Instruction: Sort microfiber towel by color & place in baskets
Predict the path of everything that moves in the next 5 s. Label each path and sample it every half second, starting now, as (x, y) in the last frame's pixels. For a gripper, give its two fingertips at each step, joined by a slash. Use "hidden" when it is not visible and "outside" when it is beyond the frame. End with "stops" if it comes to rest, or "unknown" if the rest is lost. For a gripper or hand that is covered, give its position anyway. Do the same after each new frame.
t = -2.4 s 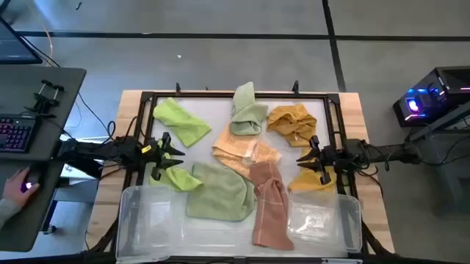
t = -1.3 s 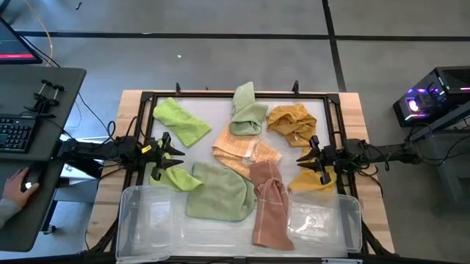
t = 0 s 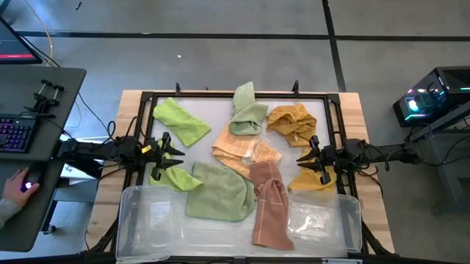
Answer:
large sage green towel: (220, 193) (220, 193) (220, 193) (220, 193) (220, 193) (220, 193) (220, 194) (219, 189) (218, 182) (181, 208) (159, 229)
robot's left gripper: (185, 156)/(183, 162) (185, 156)/(183, 162) (185, 156)/(183, 162) (179, 143)/(177, 148) (194, 141)/(194, 147) (226, 165)/(225, 173) (225, 180)/(224, 190) (220, 181)/(220, 181) (215, 164)/(215, 164) (173, 194)/(173, 194) (148, 229)/(148, 230)

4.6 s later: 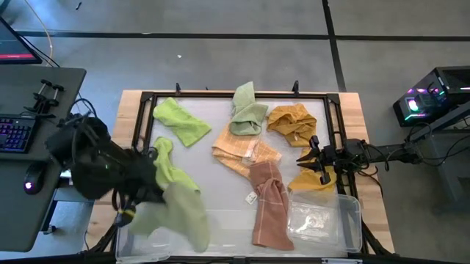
large sage green towel: (173, 215) (157, 232) (148, 234) (151, 231) (155, 230) (155, 230) (153, 229) stops
robot's left gripper: (167, 202)/(167, 203) (147, 229)/(147, 230) (147, 213)/(147, 214) (147, 201)/(147, 211) (153, 217)/(152, 225) (172, 237)/(170, 242) (159, 234)/(159, 236) (149, 226)/(149, 226) (155, 213)/(155, 213) (220, 185)/(220, 185) (270, 181)/(270, 187)

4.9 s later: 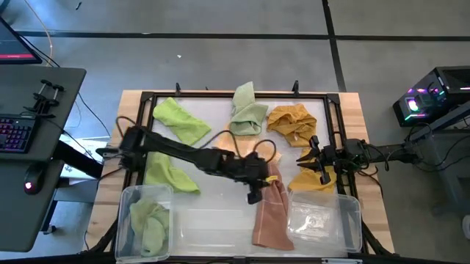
reddish brown striped towel: (270, 207) (270, 207) (270, 207) (270, 207) (270, 207) (270, 207) (270, 208) (270, 210) (268, 210) (260, 180) (292, 169)
robot's left gripper: (270, 180)/(271, 185) (266, 184)/(268, 193) (250, 175)/(253, 185) (226, 162)/(230, 172) (215, 154)/(219, 163) (210, 160)/(214, 169) (198, 164)/(202, 173) (188, 151)/(193, 161) (186, 146)/(189, 156) (183, 143)/(187, 154) (183, 142)/(187, 153)
robot's right gripper: (297, 165)/(296, 162) (297, 165)/(296, 162) (295, 156)/(295, 153) (310, 128)/(309, 127) (291, 144)/(289, 142) (263, 154)/(263, 152) (263, 177)/(267, 168) (271, 192)/(276, 184) (266, 187)/(267, 186) (262, 171)/(262, 170) (308, 158)/(308, 156)

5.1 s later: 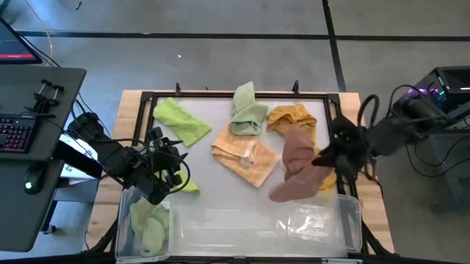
reddish brown striped towel: (300, 168) (315, 198) (322, 214) (325, 220) (322, 221) stops
yellow towel: (314, 173) (314, 173) (314, 173) (314, 173) (314, 173) (314, 173) (314, 173) (314, 173) (313, 174) (305, 172) (285, 164)
robot's right gripper: (313, 163)/(313, 162) (320, 197)/(321, 195) (328, 205)/(329, 203) (327, 224)/(329, 221) (331, 233)/(337, 225) (300, 193)/(306, 187) (299, 165)/(308, 157) (312, 172)/(322, 165) (308, 176)/(318, 171) (304, 173)/(305, 172) (285, 162)/(286, 162)

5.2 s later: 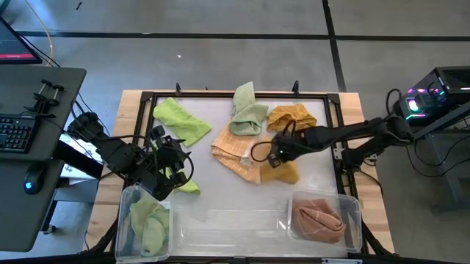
yellow towel: (278, 161) (274, 139) (283, 155) (297, 175) (311, 195) (325, 214) (322, 215) (323, 219) stops
robot's right gripper: (279, 156)/(279, 156) (272, 136)/(273, 136) (287, 155)/(287, 154) (306, 189)/(306, 189) (321, 196)/(321, 196) (322, 208)/(323, 207) (317, 216)/(318, 215) (319, 219)/(321, 217) (321, 228)/(324, 222) (323, 230)/(328, 225) (319, 230)/(327, 223)

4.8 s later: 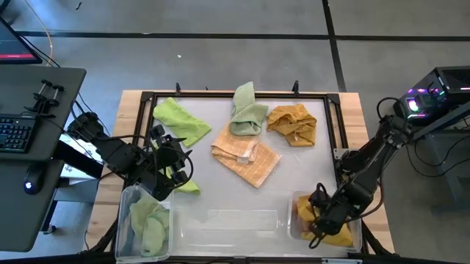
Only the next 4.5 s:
robot's left gripper: (187, 139)/(192, 149) (187, 139)/(192, 150) (188, 140)/(193, 150) (188, 140)/(193, 150) (192, 136)/(197, 146) (203, 131)/(210, 139) (186, 138)/(194, 143) (169, 156)/(177, 161) (159, 160)/(169, 165) (163, 162)/(171, 166)
robot's right gripper: (321, 230)/(328, 223) (311, 219)/(318, 213) (306, 217)/(311, 213) (309, 221)/(316, 214) (297, 197)/(302, 189) (259, 177)/(261, 169) (246, 163)/(248, 156) (248, 168)/(249, 161) (248, 166)/(250, 158) (248, 163)/(250, 156)

